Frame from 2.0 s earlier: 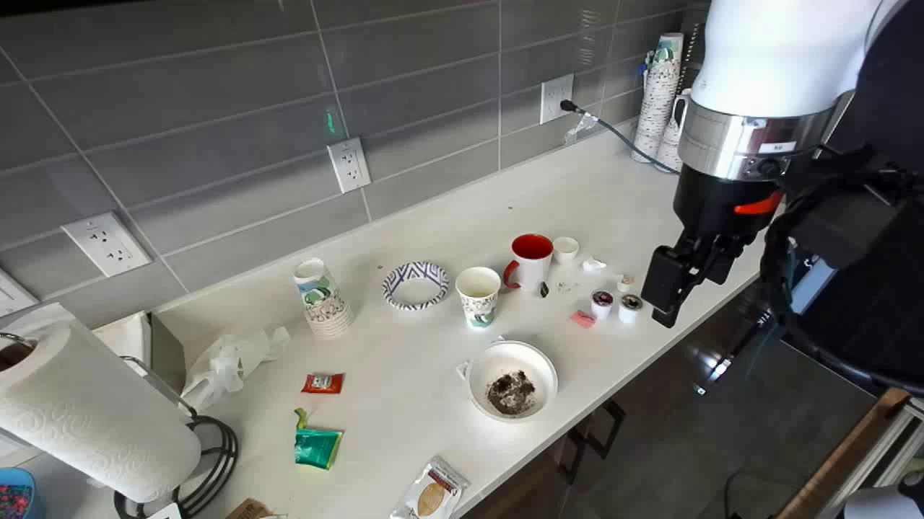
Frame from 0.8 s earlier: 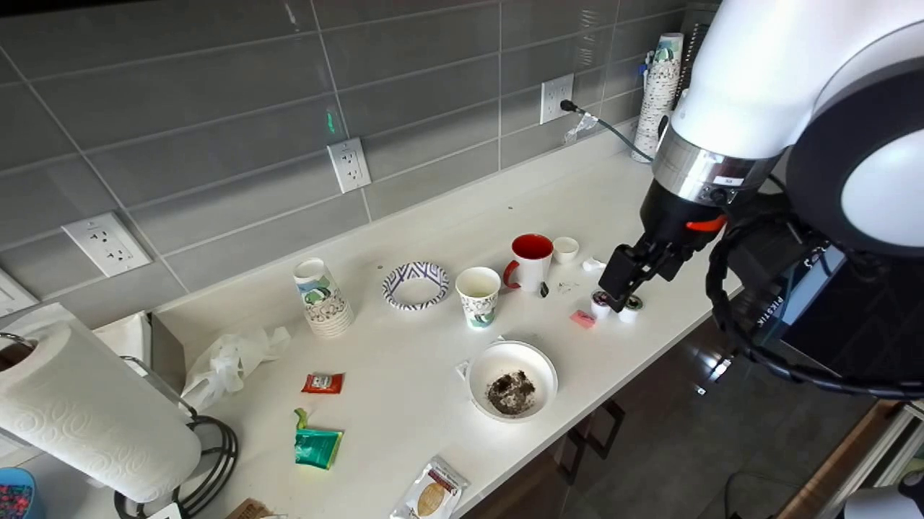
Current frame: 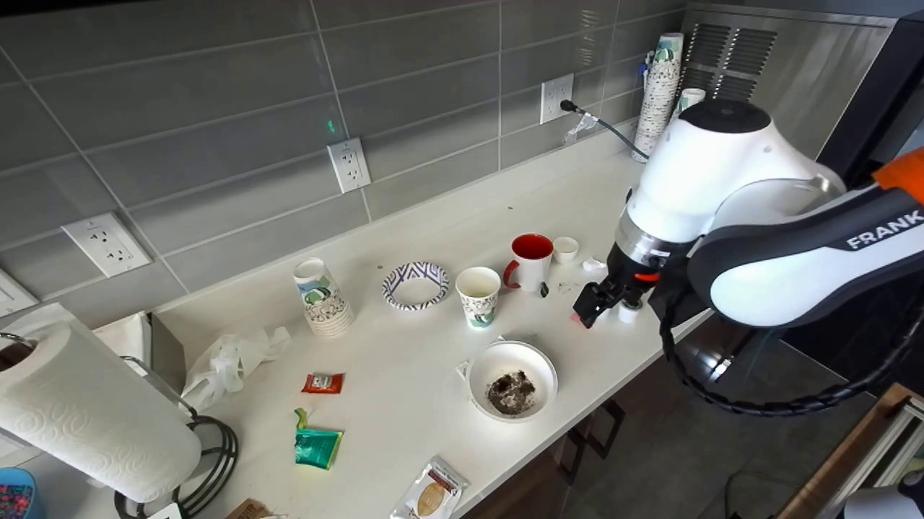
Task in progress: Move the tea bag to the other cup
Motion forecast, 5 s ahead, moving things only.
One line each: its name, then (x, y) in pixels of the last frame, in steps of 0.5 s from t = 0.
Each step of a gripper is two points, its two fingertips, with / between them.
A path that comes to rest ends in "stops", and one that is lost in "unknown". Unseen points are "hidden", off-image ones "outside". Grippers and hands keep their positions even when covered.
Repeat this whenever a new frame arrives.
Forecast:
gripper: (627, 301)/(587, 323) (625, 301)/(585, 322) (625, 308)/(583, 327) (607, 309)/(567, 327) (605, 308)/(566, 326) (608, 292)/(567, 307) (606, 292)/(564, 304) (598, 295)/(561, 312) (591, 286)/(558, 305) (583, 286)/(551, 305) (577, 281)/(546, 300)

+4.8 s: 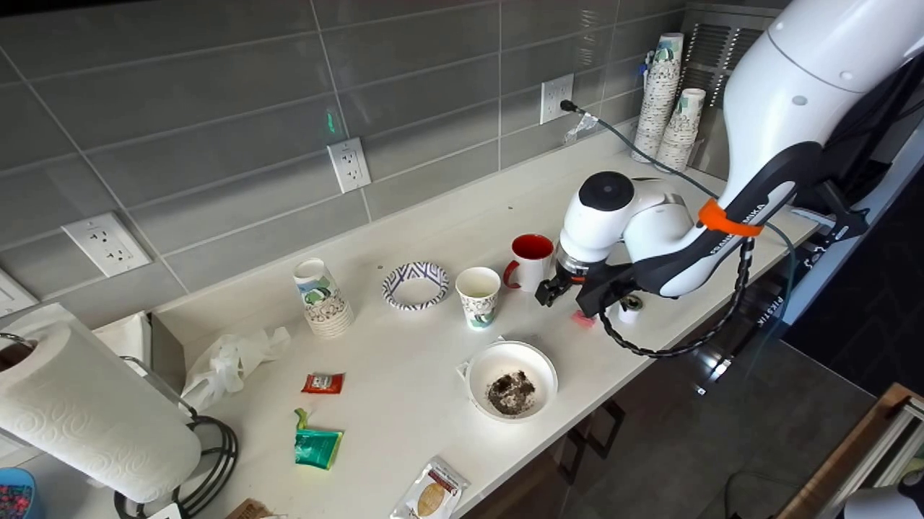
gripper: (580, 283)/(548, 302) (570, 281)/(546, 297) (562, 285)/(544, 296) (563, 279)/(533, 298) (551, 285)/(535, 295) (541, 291)/(541, 291) (539, 288)/(539, 289) (553, 271)/(553, 272) (559, 257)/(559, 257) (555, 247)/(555, 247) (551, 229)/(550, 230)

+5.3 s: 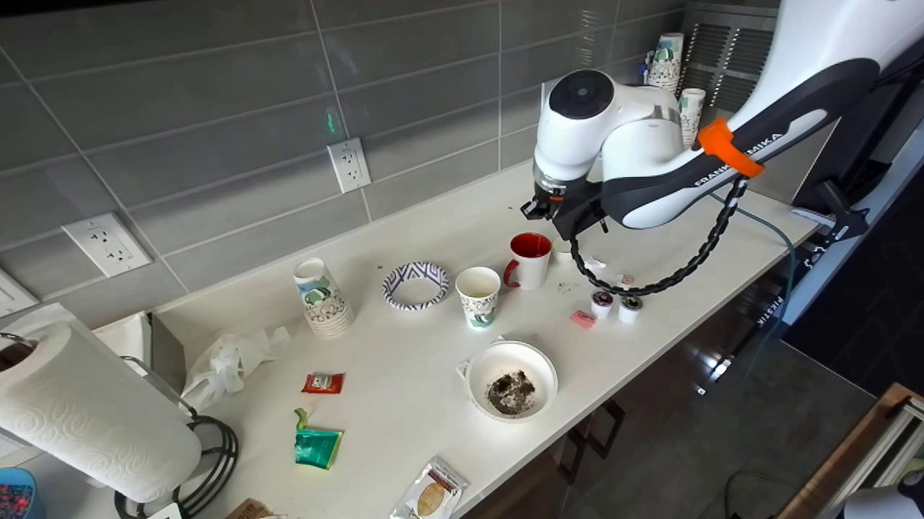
tea bag with string and tag: (536, 255) (534, 242) (530, 226) (538, 208) (555, 202) (568, 198) (570, 199) (584, 200) (583, 205) (570, 213) (569, 221)
gripper: (547, 215)/(547, 215) (540, 188)/(540, 189) (540, 165)/(539, 165) (554, 140)/(553, 140) (571, 127)/(571, 127) (587, 132)/(586, 132) (587, 131)/(586, 131) (592, 133)/(591, 134) (593, 143)/(592, 143) (592, 152)/(591, 153) (589, 164)/(588, 164)

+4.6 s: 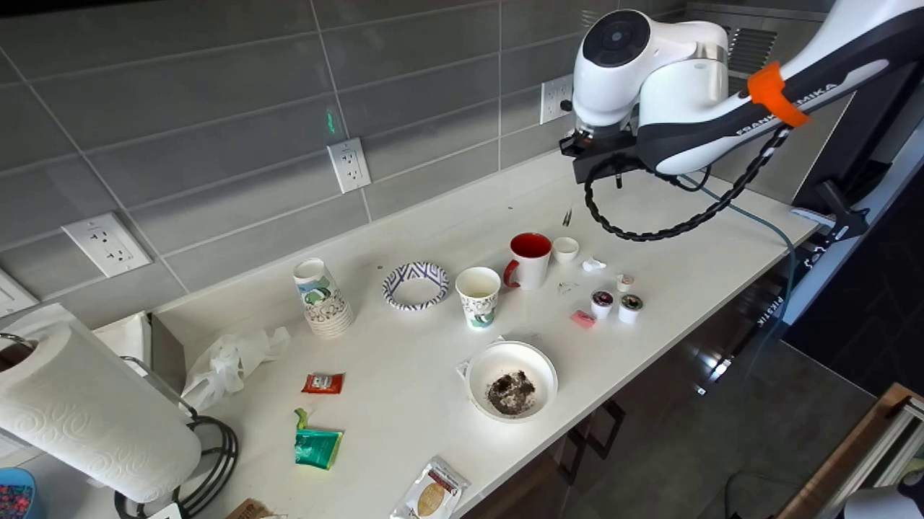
tea bag with string and tag: (567, 215) (570, 222) (579, 230) (567, 233) (567, 236) (568, 239) (565, 241) stops
gripper: (591, 155)/(591, 155) (589, 166)/(588, 166) (588, 177)/(587, 177) (586, 180)/(586, 180) (583, 186)/(582, 186) (574, 187)/(574, 187) (567, 189)/(566, 189) (563, 193)/(563, 193) (565, 203)/(564, 203) (571, 206)/(561, 207) (581, 190)/(548, 195)

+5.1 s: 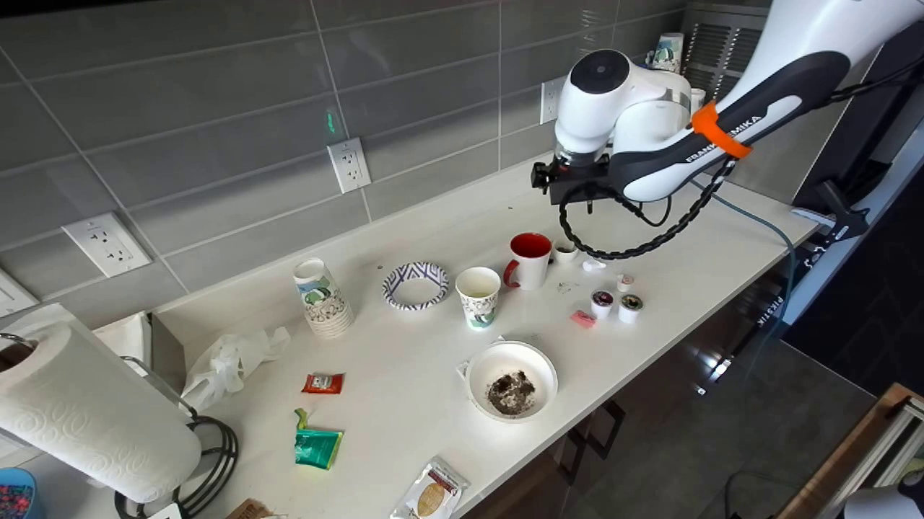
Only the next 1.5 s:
gripper: (584, 184)/(546, 190) (588, 177)/(546, 181) (598, 176)/(553, 182) (605, 179)/(557, 185)

